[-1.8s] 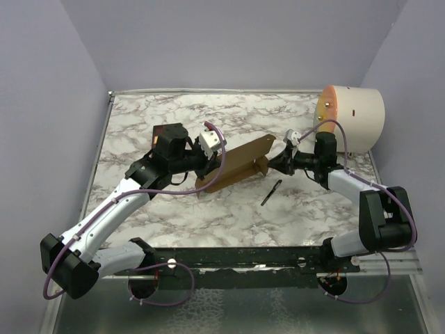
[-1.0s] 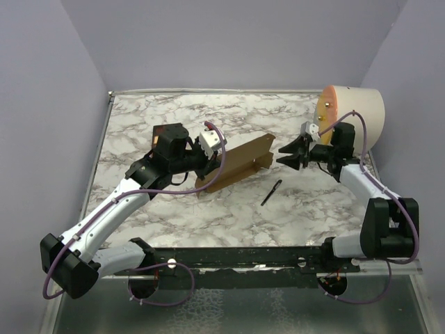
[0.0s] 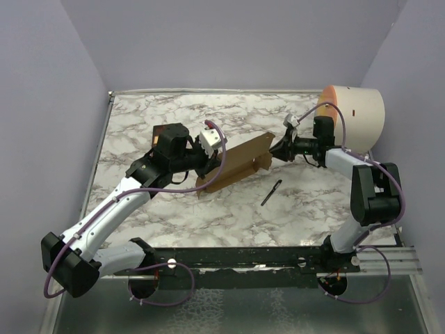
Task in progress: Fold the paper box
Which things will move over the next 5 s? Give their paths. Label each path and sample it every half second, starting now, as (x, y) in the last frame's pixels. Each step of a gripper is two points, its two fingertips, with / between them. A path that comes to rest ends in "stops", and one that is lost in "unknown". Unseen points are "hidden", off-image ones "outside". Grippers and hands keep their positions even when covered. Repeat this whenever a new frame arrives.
robot's right gripper: (268, 153)/(269, 150) (264, 163)/(266, 157) (264, 166)/(265, 159) (260, 168)/(261, 162) (260, 170)/(261, 161) (274, 161)/(276, 147) (278, 144)/(279, 141) (265, 157)/(267, 151) (262, 164)/(263, 156) (258, 163)/(260, 155) (256, 162)/(258, 157)

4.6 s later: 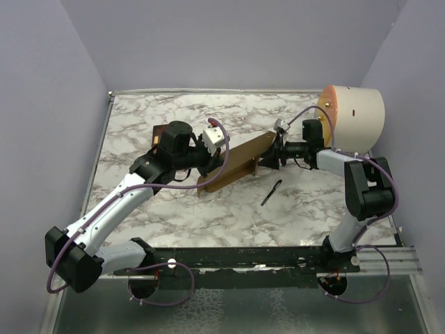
brown cardboard box: (234, 162) (235, 161) (235, 161) (232, 159) (233, 158) (232, 155) (232, 153) (231, 151) (231, 150) (241, 159) (238, 172)
robot's left gripper: (226, 162)/(226, 162) (227, 162)/(227, 162) (229, 162)/(229, 162) (225, 159)/(225, 159) (223, 157)/(223, 157) (222, 155)/(222, 155) (220, 151)/(220, 151) (218, 149)/(218, 149) (207, 138)/(213, 144) (183, 144)/(202, 150) (171, 163)/(191, 163)
robot's right gripper: (258, 163)/(259, 156) (256, 160)/(257, 156) (254, 159)/(256, 153) (253, 157)/(255, 152) (252, 157)/(254, 151) (252, 156)/(254, 151) (250, 154)/(252, 149) (249, 150)/(250, 148) (249, 144)/(249, 143) (262, 161)/(263, 161) (264, 162)/(265, 161)

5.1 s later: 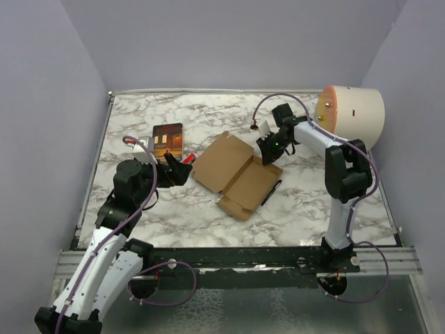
brown cardboard box: (236, 175) (238, 174) (240, 178) (240, 178) (241, 179) (242, 181) (242, 181) (242, 180) (245, 176) (248, 176) (250, 177)
black pen: (271, 192) (276, 196) (286, 200) stops
robot's left gripper: (171, 166)/(191, 165) (174, 172)/(192, 170) (181, 184)/(197, 180) (187, 188)/(200, 182) (190, 189)/(203, 184) (200, 195)/(214, 190) (204, 190)/(215, 183) (214, 177)/(214, 177) (220, 173)/(220, 173) (223, 173)/(223, 173) (225, 173)/(225, 173)
robot's right gripper: (264, 164)/(266, 162) (266, 170)/(268, 168) (269, 169)/(270, 167) (268, 171)/(270, 169) (271, 171)/(273, 168) (271, 171)/(272, 170) (270, 172)/(271, 171) stops

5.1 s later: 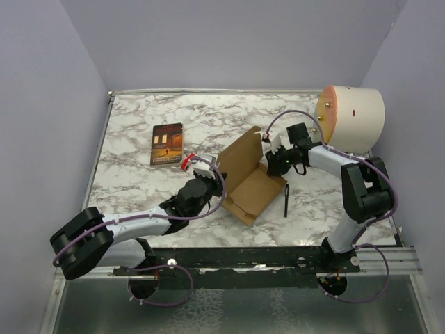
brown cardboard box: (250, 177) (250, 177) (250, 177) (249, 176) (248, 176) (246, 175) (242, 171) (238, 167) (240, 171) (242, 175) (248, 181)
robot's left gripper: (226, 173)/(226, 173) (226, 173)/(226, 173) (226, 173)/(226, 173) (226, 173)/(226, 173) (224, 173)/(224, 173) (224, 173)/(224, 173) (224, 172)/(224, 172) (220, 166)/(220, 166) (220, 159)/(220, 159) (223, 163)/(223, 163) (227, 168)/(227, 168)
robot's right gripper: (267, 174)/(270, 171) (268, 173)/(271, 169) (269, 174)/(270, 172) (268, 172)/(270, 169) (272, 169)/(275, 165) (271, 174)/(273, 171) (271, 174)/(272, 172) (278, 163)/(282, 157) (275, 155)/(276, 136) (290, 153)/(293, 133) (286, 164)/(287, 144)

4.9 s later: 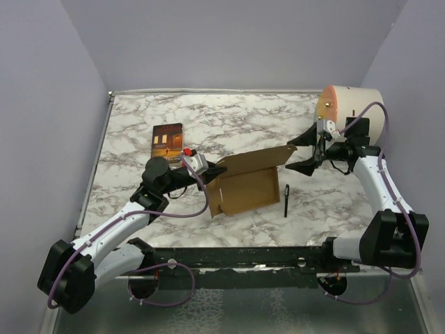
robot's left gripper: (227, 167)/(227, 167) (230, 169)/(230, 169) (229, 167)/(229, 168) (205, 160)/(214, 168) (198, 177)/(201, 178) (203, 184)/(207, 185) (215, 182)/(219, 184) (215, 188)/(221, 191) (197, 180)/(204, 181) (208, 190)/(213, 190) (218, 189)/(223, 191)
robot's right gripper: (286, 165)/(288, 143) (283, 161)/(282, 153) (282, 159)/(282, 158) (284, 162)/(284, 160) (284, 161)/(284, 159) (284, 161)/(284, 160) (283, 164)/(283, 163) stops

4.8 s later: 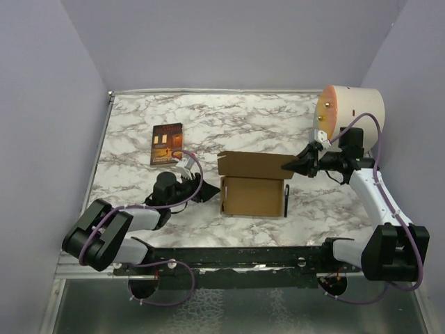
robot's left gripper: (215, 187)/(220, 189) (220, 191)/(225, 193) (224, 190)/(230, 192) (226, 188)/(232, 190) (228, 188)/(228, 188) (227, 187)/(228, 187) (225, 186)/(225, 186) (222, 186)/(225, 187) (218, 183)/(226, 185) (222, 185)/(226, 186) (224, 185)/(227, 185)

